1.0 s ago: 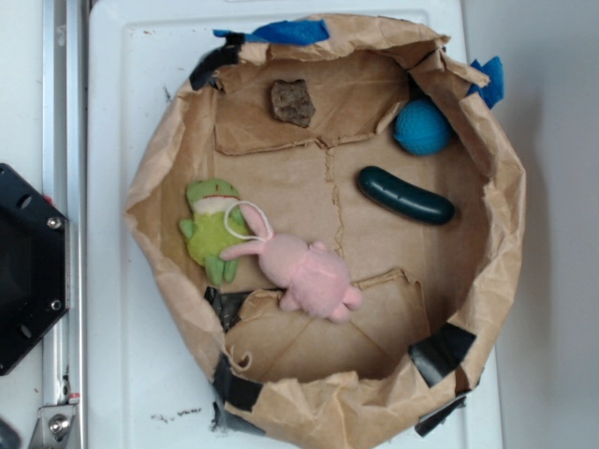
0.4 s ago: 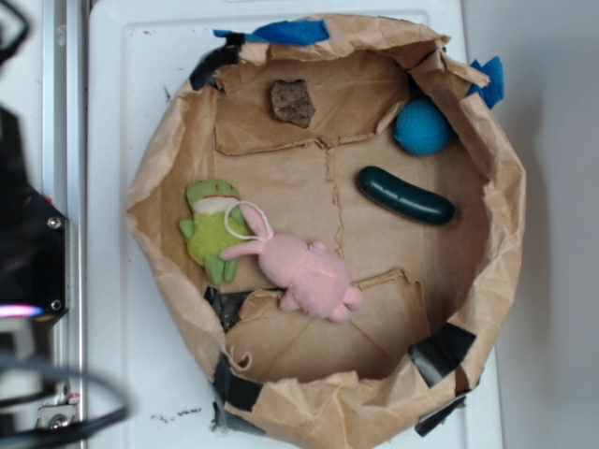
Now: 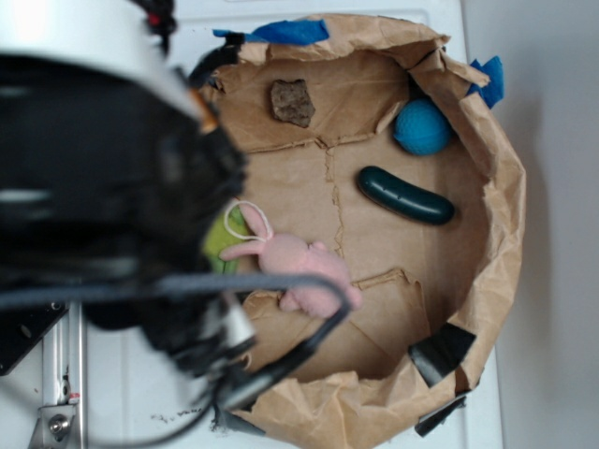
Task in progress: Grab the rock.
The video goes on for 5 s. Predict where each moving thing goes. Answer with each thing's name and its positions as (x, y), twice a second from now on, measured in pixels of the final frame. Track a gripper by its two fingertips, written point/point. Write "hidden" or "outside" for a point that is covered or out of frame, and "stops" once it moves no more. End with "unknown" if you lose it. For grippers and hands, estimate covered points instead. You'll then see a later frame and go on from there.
robot's right gripper: (142, 183)/(208, 308) (183, 191)/(297, 245) (184, 191)/(298, 244) (257, 163)/(354, 193) (274, 146)/(357, 168) (244, 141)/(328, 164) (217, 131)/(306, 151) (229, 119)/(314, 135) (238, 114)/(320, 127) (239, 113)/(320, 127) (273, 87)/(352, 100)

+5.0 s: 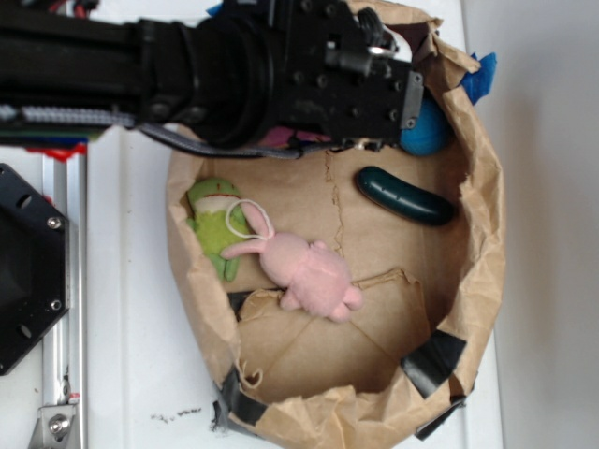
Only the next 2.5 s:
robot's right gripper: (273, 87)/(352, 100) (288, 84)/(361, 96) (295, 91)/(347, 99) (291, 98)/(343, 110) (295, 166)/(346, 208) (262, 240)/(292, 309)

